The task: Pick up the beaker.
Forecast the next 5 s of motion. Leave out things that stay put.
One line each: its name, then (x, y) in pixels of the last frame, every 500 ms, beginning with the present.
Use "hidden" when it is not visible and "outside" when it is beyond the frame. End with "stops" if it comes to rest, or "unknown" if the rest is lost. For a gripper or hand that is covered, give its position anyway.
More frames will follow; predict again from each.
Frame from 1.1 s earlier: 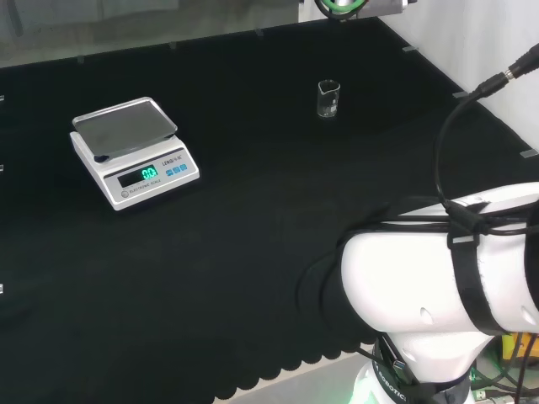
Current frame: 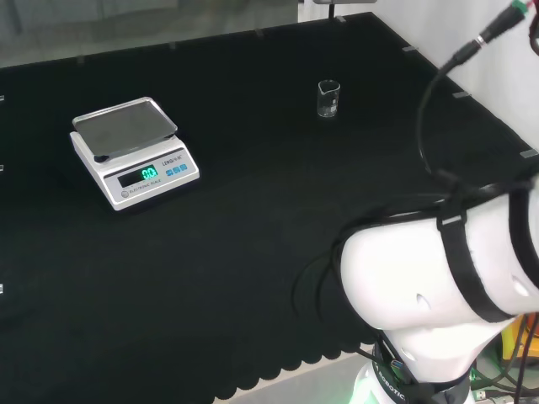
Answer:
robot's hand: outside outside outside outside outside (289, 18) (299, 82) (311, 77) (318, 74) stops

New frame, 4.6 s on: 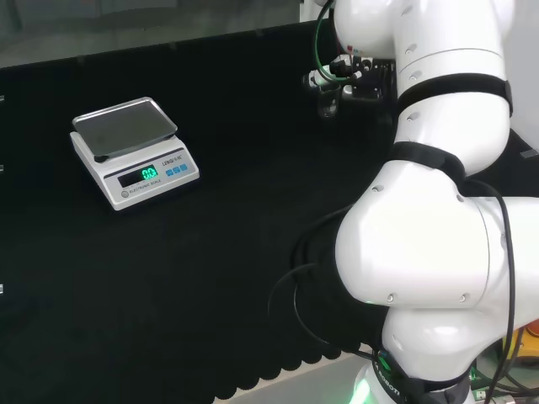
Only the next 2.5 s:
small clear glass beaker: (328, 98) (328, 98) (327, 105) (325, 112) (321, 73) (313, 16)
robot's hand: (320, 76) (318, 78) (314, 84) (317, 115) (315, 68) outside

